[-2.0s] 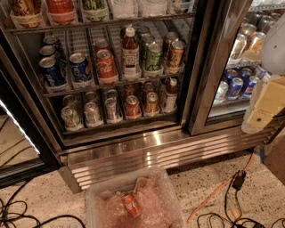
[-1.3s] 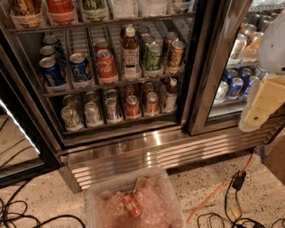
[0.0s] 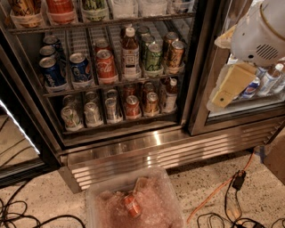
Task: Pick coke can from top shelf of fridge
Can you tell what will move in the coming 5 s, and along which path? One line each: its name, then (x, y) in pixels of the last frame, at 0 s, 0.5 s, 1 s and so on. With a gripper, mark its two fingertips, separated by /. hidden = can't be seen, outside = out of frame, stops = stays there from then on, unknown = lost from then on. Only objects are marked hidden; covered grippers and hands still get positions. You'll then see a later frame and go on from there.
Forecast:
robot gripper: (212, 108)/(216, 42) (194, 95)/(204, 33) (173, 78)/(185, 17) (156, 65)/(170, 5) (147, 59)/(160, 0) (136, 59)/(151, 2) (117, 62)/(138, 10) (103, 64)/(126, 15) (97, 64)/(118, 14) (85, 65)/(102, 15) (70, 64)/(84, 13)

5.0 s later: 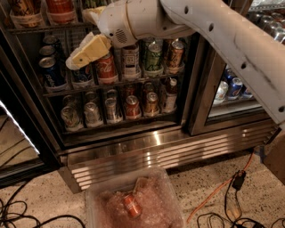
robot gripper: (70, 64)/(84, 13) (61, 62)/(74, 11) (57, 61)/(72, 12) (54, 54)/(73, 3) (51, 50)/(75, 0) (47, 47)/(76, 0) (41, 44)/(73, 0) (40, 45)/(73, 0) (39, 46)/(73, 0) (38, 45)/(72, 0) (37, 42)/(73, 0)

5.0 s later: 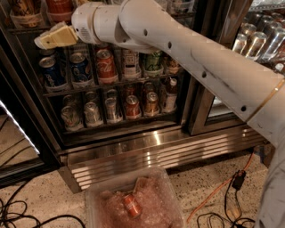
robot gripper: (37, 42)/(73, 0) (36, 38)/(72, 0) (33, 35)/(72, 0) (32, 30)/(71, 0) (34, 23)/(69, 0) (35, 20)/(67, 0) (33, 19)/(67, 0) (35, 16)/(65, 0) (42, 9)/(61, 0) stops

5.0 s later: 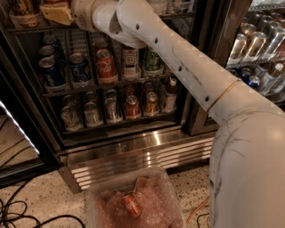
red coke can: (58, 6) (57, 2) hidden hidden (60, 1) (61, 1) (61, 0) (61, 0) (62, 0) (62, 1) (63, 4)
robot gripper: (41, 8)/(60, 0) (40, 3)/(59, 0) (41, 0)/(59, 0) (43, 1)/(62, 0) (46, 3)/(64, 0) (48, 2)/(65, 0) (49, 0)/(67, 0) (49, 0)/(67, 0) (50, 0)/(68, 0) (50, 1)/(68, 0) (50, 5)/(69, 0)

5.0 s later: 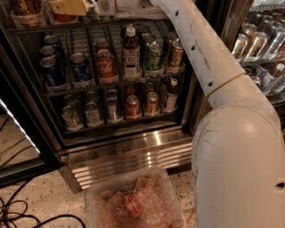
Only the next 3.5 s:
red coke can: (63, 4) (59, 9) (59, 12) (59, 15) (65, 18) (72, 20) (81, 20) (84, 21)
robot gripper: (50, 5)/(69, 0) (48, 14)/(66, 1) (49, 18)/(66, 3) (51, 21)/(67, 6) (57, 25)/(72, 9) (65, 28)/(80, 11) (75, 29)/(88, 11) (78, 30)/(91, 12)

